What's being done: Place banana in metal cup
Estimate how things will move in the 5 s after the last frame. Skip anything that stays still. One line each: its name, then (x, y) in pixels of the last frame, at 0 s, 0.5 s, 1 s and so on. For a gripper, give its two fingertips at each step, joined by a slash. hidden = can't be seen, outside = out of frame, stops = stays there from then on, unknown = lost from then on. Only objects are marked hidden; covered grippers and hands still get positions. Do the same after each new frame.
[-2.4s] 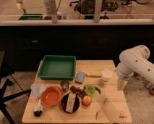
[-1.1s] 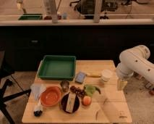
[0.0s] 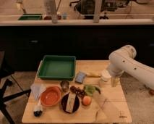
robot's right gripper: (112, 87)/(105, 71) (110, 85)/(102, 70) (108, 83)/(100, 69) (107, 80)/(99, 67) (105, 78)/(97, 65) (105, 77)/(97, 64) (104, 76)/(96, 64) (103, 75)/(95, 63) (102, 76)/(95, 63) (99, 77)/(93, 64) (96, 78)/(90, 65)

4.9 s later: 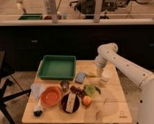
yellow banana: (94, 75) (94, 75) (94, 75) (94, 76) (94, 76) (94, 76) (93, 76) (91, 76) (89, 76) (87, 76) (85, 75)
robot's right gripper: (97, 78)/(91, 65) (95, 78)/(91, 65) (94, 79)/(91, 66) (93, 80)/(90, 67) (94, 81)/(91, 70) (93, 80)/(91, 70) (93, 79)/(91, 72) (93, 76)/(92, 72) (93, 72)/(93, 71) (92, 70)/(92, 70) (91, 69)/(90, 68)

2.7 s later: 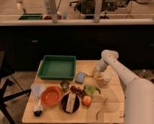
yellow banana: (95, 76) (93, 76) (91, 76) (89, 76) (87, 76) (85, 75) (83, 75) (81, 75) (79, 75) (77, 75) (75, 75)
robot's right gripper: (93, 79)/(91, 72) (93, 78)/(91, 71) (93, 74)/(93, 73) (93, 72)/(93, 71) (92, 70)/(91, 69) (89, 69)/(89, 68) (88, 69)/(88, 68) (85, 69)/(85, 68) (81, 71)/(80, 70) (79, 73)/(79, 72) (74, 76)/(73, 75)

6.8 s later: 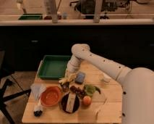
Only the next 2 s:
yellow banana: (67, 80) (66, 80) (63, 81) (61, 82) (59, 83)
robot's right gripper: (66, 81)/(66, 80) (65, 81)/(64, 80) (62, 82)/(61, 81) (60, 84)/(59, 83) (58, 85)/(57, 84)

